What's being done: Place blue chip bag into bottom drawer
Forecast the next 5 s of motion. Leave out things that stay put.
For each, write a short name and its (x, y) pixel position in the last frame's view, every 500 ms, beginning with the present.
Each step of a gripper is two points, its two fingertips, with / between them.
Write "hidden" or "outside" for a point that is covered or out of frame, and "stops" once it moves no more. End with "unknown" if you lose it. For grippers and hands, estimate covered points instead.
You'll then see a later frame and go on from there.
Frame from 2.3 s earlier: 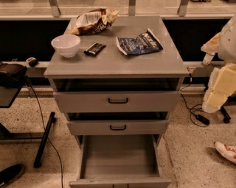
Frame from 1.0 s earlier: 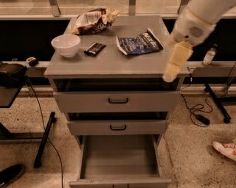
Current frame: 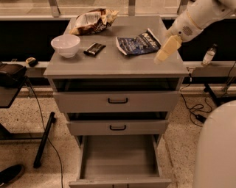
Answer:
blue chip bag: (139, 44) (139, 44) (139, 44) (139, 44) (139, 44) (139, 45) (140, 47) (152, 44) (161, 49) (162, 65) (154, 80)
robot gripper: (157, 62)/(164, 35) (148, 58)/(157, 33) (136, 50)/(149, 30) (126, 45)/(141, 30) (123, 44)/(135, 33) (123, 44)/(130, 39) (125, 45)/(128, 43) (141, 38)/(141, 35) (150, 42)/(150, 39) (152, 58)/(152, 54) (147, 70)/(147, 66)

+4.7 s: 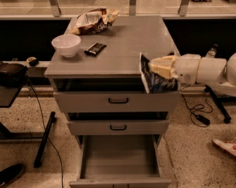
blue chip bag: (159, 74) (152, 82) (149, 87) (144, 112) (140, 124) (135, 132) (131, 150) (130, 149) (128, 152) (125, 155) (124, 158)
robot gripper: (149, 67)/(149, 64) (146, 72)/(146, 68) (142, 78)/(142, 74) (138, 102)/(138, 99) (135, 115)/(135, 111) (130, 123)/(130, 120) (125, 141)/(125, 139) (126, 140)/(126, 138) (124, 143)/(124, 141) (122, 148)/(122, 145) (121, 151)/(121, 148)

